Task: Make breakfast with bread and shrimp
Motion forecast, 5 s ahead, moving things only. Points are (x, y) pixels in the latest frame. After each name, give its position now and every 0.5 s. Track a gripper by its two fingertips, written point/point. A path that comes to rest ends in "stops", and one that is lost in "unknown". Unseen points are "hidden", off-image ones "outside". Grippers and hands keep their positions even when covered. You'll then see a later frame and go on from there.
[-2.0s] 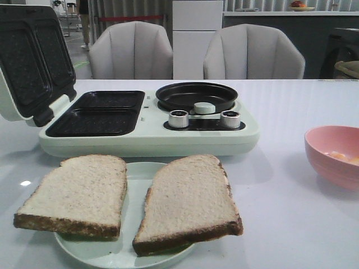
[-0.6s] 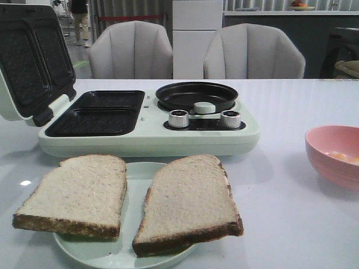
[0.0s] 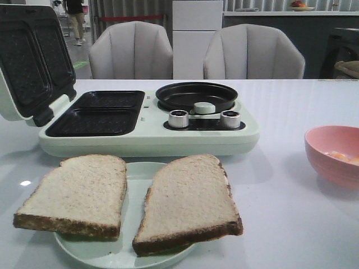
squarish bread slice: (76, 196) (76, 196) (76, 196) (76, 196) (76, 196) (76, 195) (74, 165) (71, 20) (116, 19) (119, 66) (114, 83)
robot's left gripper: outside outside outside outside (39, 183)/(28, 242) (50, 203)/(42, 239) (39, 180)/(37, 195) (5, 5)/(10, 23) outside/(78, 12) (100, 52)/(102, 60) (96, 81)/(97, 88)

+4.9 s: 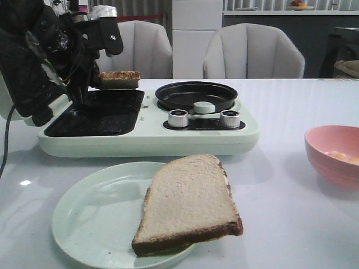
squarish bread slice: (115, 80) (108, 94) stops
robot's left gripper: (98, 75)/(99, 82) (91, 84)/(95, 105) (89, 72)/(93, 99) (96, 13)/(114, 43) (95, 33)/(123, 58) (52, 15)/(82, 45) (14, 70)/(42, 97) outside outside stops

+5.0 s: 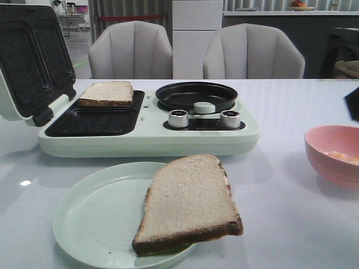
long bread slice: (189, 203) (189, 203) (189, 203) (187, 206) (187, 203) (165, 97) (123, 68) (88, 103) (96, 112) stops
robot's right gripper: outside (226, 181)/(277, 199) (191, 183)/(235, 198) (192, 201)/(228, 212) (198, 194)/(217, 201) (182, 77)/(200, 87) (135, 51)/(149, 59) (97, 89)/(112, 97) (123, 75)/(148, 85) (128, 20)/(162, 16) (199, 9)/(239, 9)

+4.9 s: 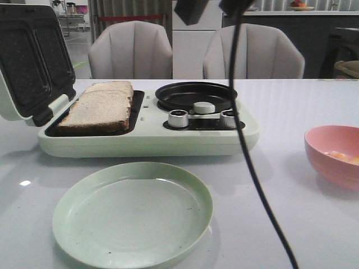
mint green sandwich maker lid: (33, 64) (33, 64) (33, 64) (33, 64) (33, 64) (33, 64) (62, 70) (88, 90) (96, 100) stops
robot's left gripper: outside outside outside outside outside outside (10, 44)/(16, 40) (119, 27)/(125, 24) (227, 32)/(240, 30) (37, 99)/(42, 102) outside
robot's right gripper: (185, 15)/(223, 11) (302, 36)/(338, 36) (332, 46)/outside (332, 46)/outside (332, 46)/outside (332, 46)/outside (332, 46)/outside (332, 46)/outside (332, 46)/outside (332, 46)/outside (327, 49)/outside

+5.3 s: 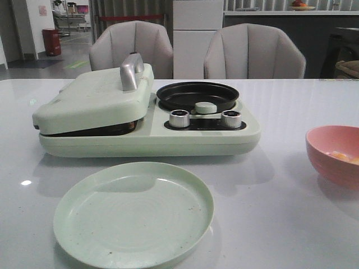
pink bowl: (339, 156) (339, 156) (339, 156) (334, 131) (311, 42) (232, 5) (220, 8) (209, 11) (209, 4) (209, 5) (254, 47)
orange shrimp: (337, 156) (337, 156) (337, 156) (332, 133) (300, 50) (225, 18) (215, 24) (205, 30) (197, 46) (183, 90) (180, 101)
orange shrimp: (355, 161) (355, 161) (355, 161) (351, 135) (326, 52) (240, 17) (228, 24) (216, 31) (215, 47) (213, 91) (212, 102)
robot's right gripper: outside outside outside outside (349, 12)/outside outside outside outside outside outside outside

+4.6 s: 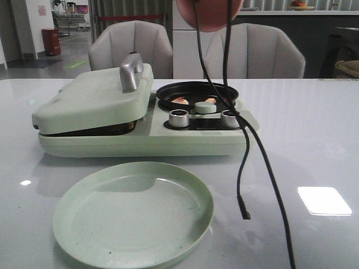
pink bowl: (209, 5) (269, 61) (328, 117) (333, 141) (320, 152) (324, 159) (326, 163) stops
robot's right gripper: outside outside outside outside (331, 106)/outside outside outside outside stops

